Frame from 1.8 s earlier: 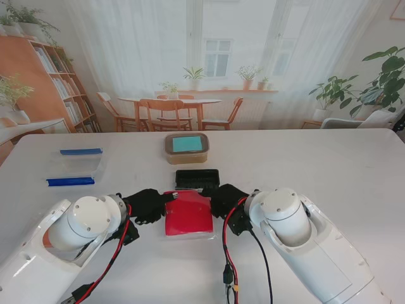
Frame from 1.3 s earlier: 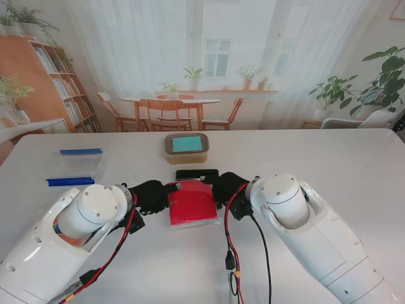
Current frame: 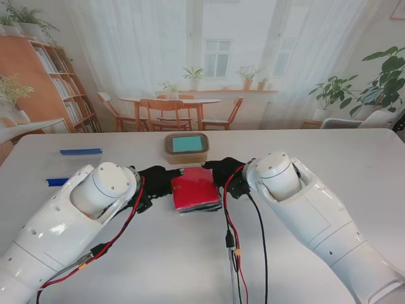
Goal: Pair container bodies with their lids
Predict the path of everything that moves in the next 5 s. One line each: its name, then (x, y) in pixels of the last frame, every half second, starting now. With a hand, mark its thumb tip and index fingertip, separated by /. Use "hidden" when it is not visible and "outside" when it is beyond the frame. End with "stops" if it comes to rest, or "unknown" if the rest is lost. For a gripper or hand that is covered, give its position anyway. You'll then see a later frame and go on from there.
robot's right hand: (208, 174) (208, 173) (208, 173) (209, 173) (211, 173) (212, 173) (213, 174) (213, 176) (213, 176) (213, 175) (216, 176)

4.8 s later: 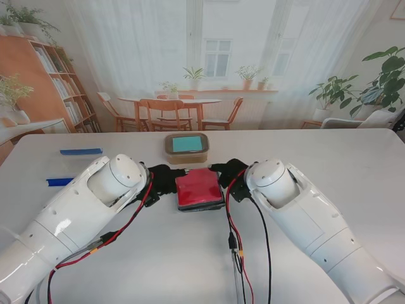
left hand: (189, 171)/(181, 179) (192, 170)/(182, 177) (189, 168)/(180, 176) (189, 169)/(180, 176) (188, 170)/(179, 176) (186, 170)/(178, 175) (182, 170)/(174, 173) (173, 176)/(168, 171) (171, 195)/(168, 176) (168, 200)/(168, 181) (171, 198)/(171, 178)
right hand: (208, 167)/(216, 175) (210, 169)/(219, 176) (209, 170)/(219, 177) (211, 169)/(219, 176) (211, 169)/(219, 176) (211, 169)/(219, 175) (215, 170)/(221, 172) (225, 174)/(225, 168) (232, 191)/(226, 173) (230, 190)/(226, 171) (227, 189)/(224, 170)

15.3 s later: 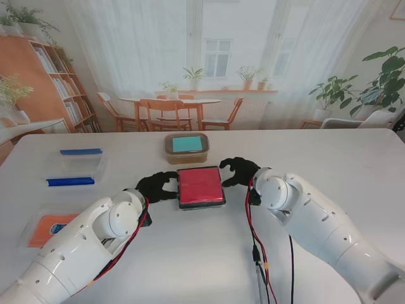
clear lid with red top: (201, 187) (201, 187) (201, 187) (201, 187) (201, 187) (201, 187) (201, 187) (201, 187) (200, 186) (203, 184) (209, 183)
black plastic container: (201, 187) (201, 187) (201, 187) (201, 187) (201, 187) (201, 187) (201, 187) (201, 187) (200, 187) (203, 185) (208, 184)
left hand: (178, 195)/(178, 175) (179, 195)/(178, 176) (177, 193)/(175, 175) (169, 191)/(168, 172) (159, 194)/(159, 174) (151, 201)/(151, 180) (149, 201)/(148, 180) (147, 202)/(147, 181) (147, 201)/(147, 180) (148, 200)/(148, 179) (149, 199)/(149, 178)
right hand: (222, 185)/(220, 167) (222, 183)/(221, 165) (221, 181)/(220, 162) (215, 183)/(212, 162) (202, 199)/(194, 177) (194, 207)/(181, 187) (190, 208)/(176, 188) (188, 208)/(174, 189) (188, 206)/(175, 188) (191, 205)/(179, 188) (196, 205)/(185, 187)

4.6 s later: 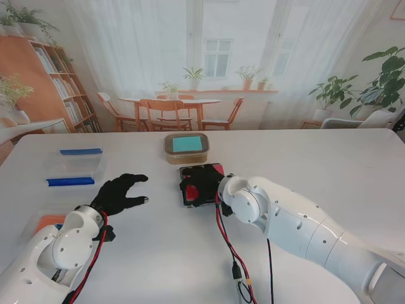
clear lid with red top: (204, 184) (210, 183) (216, 182) (222, 182) (226, 180) (230, 179) (232, 176) (235, 171) (236, 166) (238, 163) (238, 162)
black plastic container: (204, 185) (210, 184) (216, 184) (221, 183) (225, 181) (228, 180) (231, 178) (233, 173) (235, 168) (237, 165) (237, 164)
left hand: (148, 199)/(148, 179) (150, 199)/(150, 178) (152, 198)/(152, 178) (154, 197)/(154, 177) (156, 197)/(156, 176) (158, 196)/(158, 175) (159, 195)/(160, 174) (160, 193)/(160, 173) (160, 191)/(160, 171) (159, 190)/(159, 170) (157, 189)/(157, 169)
right hand: (192, 205)/(180, 188) (197, 204)/(186, 187) (202, 203)/(192, 186) (207, 202)/(198, 184) (212, 199)/(202, 181) (217, 196)/(206, 179) (221, 193)/(209, 176) (223, 187)/(210, 170) (226, 183)/(212, 166) (227, 178)/(214, 162) (228, 177)/(214, 161)

